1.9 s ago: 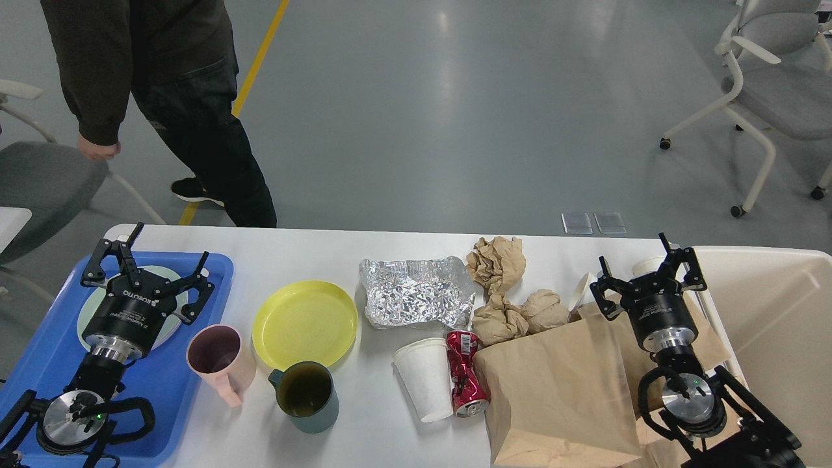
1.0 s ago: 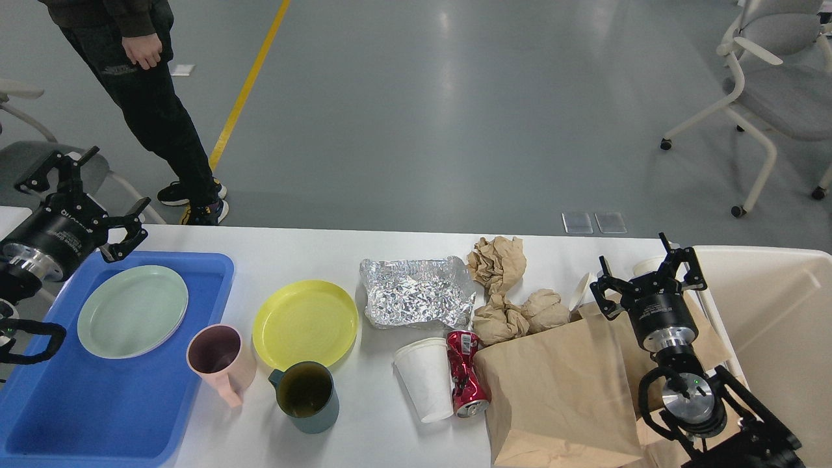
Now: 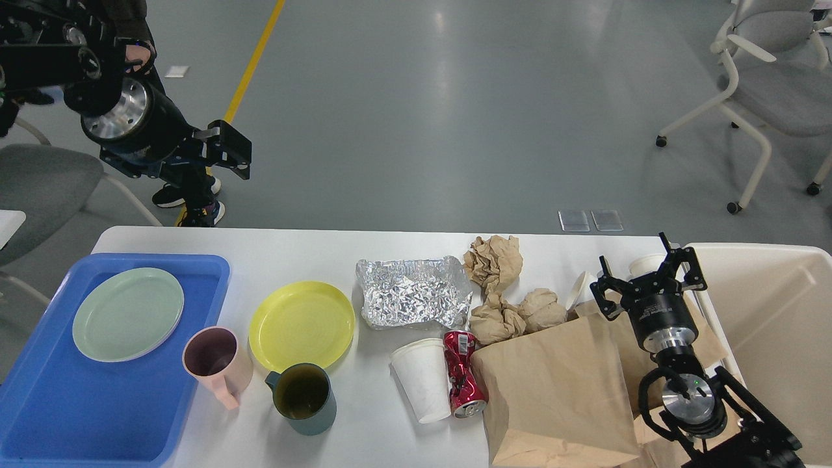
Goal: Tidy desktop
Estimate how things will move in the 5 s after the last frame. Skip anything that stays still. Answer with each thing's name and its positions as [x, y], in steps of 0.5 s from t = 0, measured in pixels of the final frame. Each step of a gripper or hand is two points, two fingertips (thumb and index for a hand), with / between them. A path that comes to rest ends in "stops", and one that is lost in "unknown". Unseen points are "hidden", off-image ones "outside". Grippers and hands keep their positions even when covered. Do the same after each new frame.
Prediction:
pink mug: [221, 363] [221, 363] [221, 363] [221, 363] [221, 363] [221, 363] [228, 364] [207, 326] [184, 285] [153, 278] [61, 340]
hand on the left: outside outside outside [110, 3]/[103, 9] outside [133, 10]/[131, 18] [139, 32]/[138, 42] [116, 48]/[116, 59] [92, 62]/[94, 75] [126, 103]/[128, 114] [195, 155]/[196, 168]
hand on the right: [127, 62]/[138, 70] [165, 41]/[174, 48] [203, 20]/[210, 26] [250, 14]/[257, 21] [290, 14]/[296, 24] [286, 9]/[291, 16] outside outside [198, 62]/[203, 73] [285, 79]/[290, 91] [296, 60]/[299, 70]
robot's left gripper: [247, 172]/[183, 175] [292, 243]/[210, 231] [259, 250]/[174, 254] [223, 315]/[158, 329] [211, 354]/[160, 377] [211, 360]/[183, 374] [206, 370]/[206, 370] [190, 362]/[190, 362] [152, 282]/[152, 282] [123, 274]/[123, 274] [19, 340]/[18, 341]

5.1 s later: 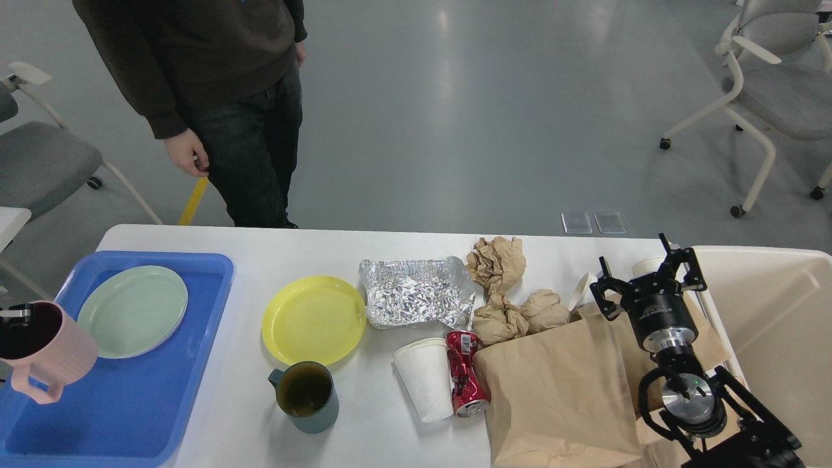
pink mug: [47, 350] [29, 379] [26, 391] [45, 399] stops
hand on the left: [205, 162]/[207, 175] [300, 214]/[297, 227] [344, 206]/[330, 227] [512, 195]/[499, 208] [619, 202]/[606, 212] [720, 226]/[703, 234] [767, 235]/[754, 244] outside outside outside outside
hand on the right: [296, 57]/[299, 66] [347, 80]/[351, 90] [442, 87]/[445, 96] outside outside outside outside outside outside outside outside
robot's left gripper: [16, 350]/[14, 351] outside [7, 389]/outside [34, 387]/outside [48, 337]/outside [198, 237]/[126, 245] [292, 253]/[215, 252] [276, 325]/[218, 331] [308, 400]/[267, 414] [307, 400]/[269, 413] [287, 407]/[284, 408]

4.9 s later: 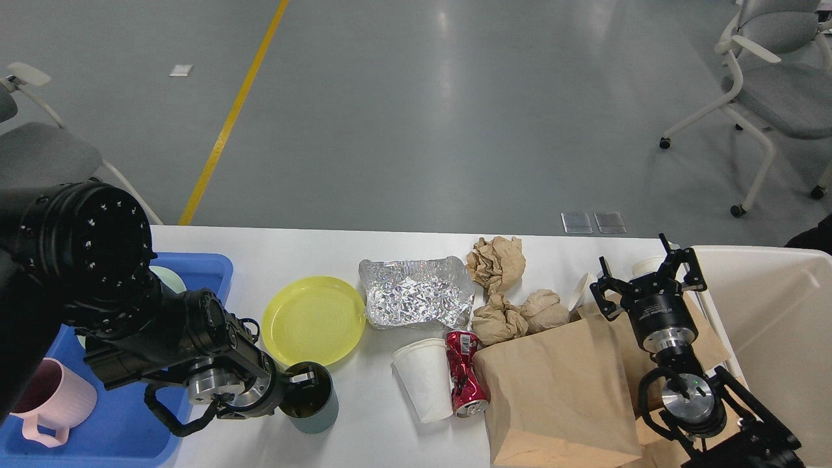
dark teal mug: [306, 396] [304, 399] [282, 376] [270, 325] [218, 289] [156, 342] [125, 376] [125, 375] [118, 377] [105, 389] [106, 382]
robot's left gripper: [289, 400]/[281, 402] [282, 410]/[282, 410] [256, 384]/[256, 384] [241, 302]/[241, 302] [189, 296]/[188, 296] [116, 352]/[114, 353] [101, 393]/[98, 394] [116, 382]/[90, 391] [117, 380]/[61, 400] [83, 401]/[69, 407] [100, 371]/[36, 394]

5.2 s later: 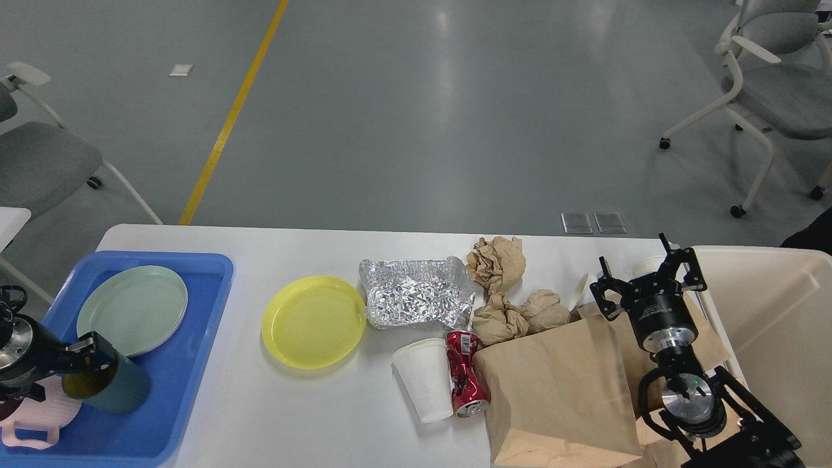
hand on the left: outside outside outside outside outside [404, 7]/[413, 10] [281, 10]/[284, 15] [154, 22]/[161, 29] outside outside [127, 90]/[118, 102]
hand on the right: outside outside outside [669, 122]/[676, 132] [733, 98]/[741, 109] [469, 81]/[475, 91] [375, 107]/[381, 117] [189, 79]/[196, 90] [129, 141]/[140, 153] [47, 133]/[62, 146] outside
robot's left gripper: [101, 370]/[36, 393] [98, 318]/[29, 336] [210, 219]/[134, 221] [270, 219]/[193, 227] [279, 281]/[222, 298] [280, 318]/[239, 350] [291, 331]/[259, 366] [292, 343]/[276, 360] [283, 360]/[283, 360] [275, 365]/[275, 365] [253, 350]/[253, 350]

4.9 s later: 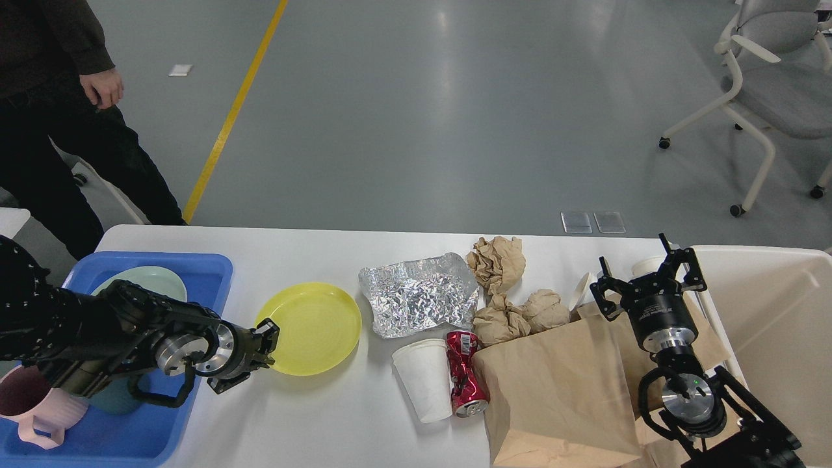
yellow plate: [308, 329] [289, 288] [290, 235] [208, 256] [125, 277] [121, 289] [125, 300] [129, 310] stops
hand on the left: [121, 94]/[112, 107] [142, 81]/[134, 92] [121, 105]/[113, 119] [124, 100]/[117, 114] [128, 94]/[122, 108] [127, 101]/[121, 114] [125, 101]/[120, 114] [124, 101]/[119, 114] [121, 109]/[115, 122] [111, 120]/[105, 132] [99, 125]/[93, 137]
robot's left gripper: [262, 362]/[262, 362] [237, 305]/[237, 305] [224, 264]/[224, 264] [122, 252]/[122, 252] [62, 319]/[62, 319] [70, 323]/[68, 324] [86, 300]/[42, 340] [98, 230]/[81, 280] [174, 156]/[219, 191] [191, 207]/[244, 234] [158, 204]/[217, 226]

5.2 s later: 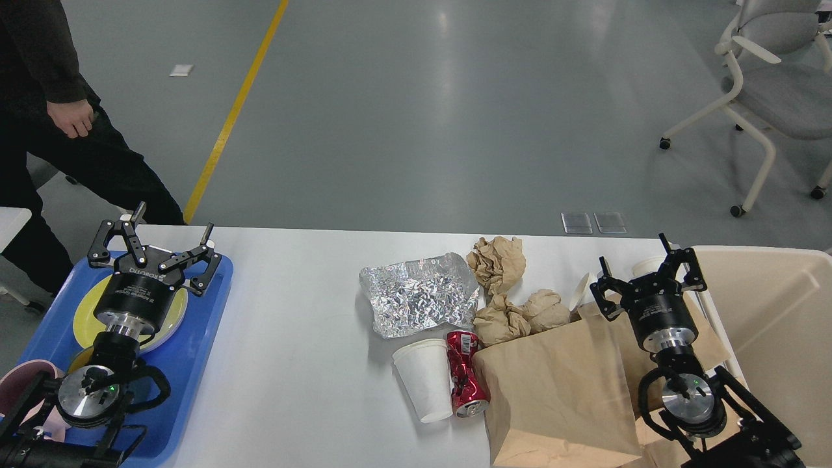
hand on the left: [92, 122]/[87, 135] [97, 125]/[91, 137] [85, 135]/[78, 148] [85, 126]/[79, 138] [100, 123]/[94, 135] [66, 128]/[58, 141] [166, 91]/[162, 104] [121, 117]/[115, 130] [132, 129]/[125, 143] [94, 133]/[87, 147] [170, 86]/[165, 97]
robot's left gripper: [150, 205]/[211, 225] [140, 196]/[202, 216] [142, 192]/[204, 212] [145, 203]/[206, 222] [139, 198]/[200, 217] [157, 238]/[214, 254] [157, 230]/[213, 246] [141, 228]/[201, 241] stops

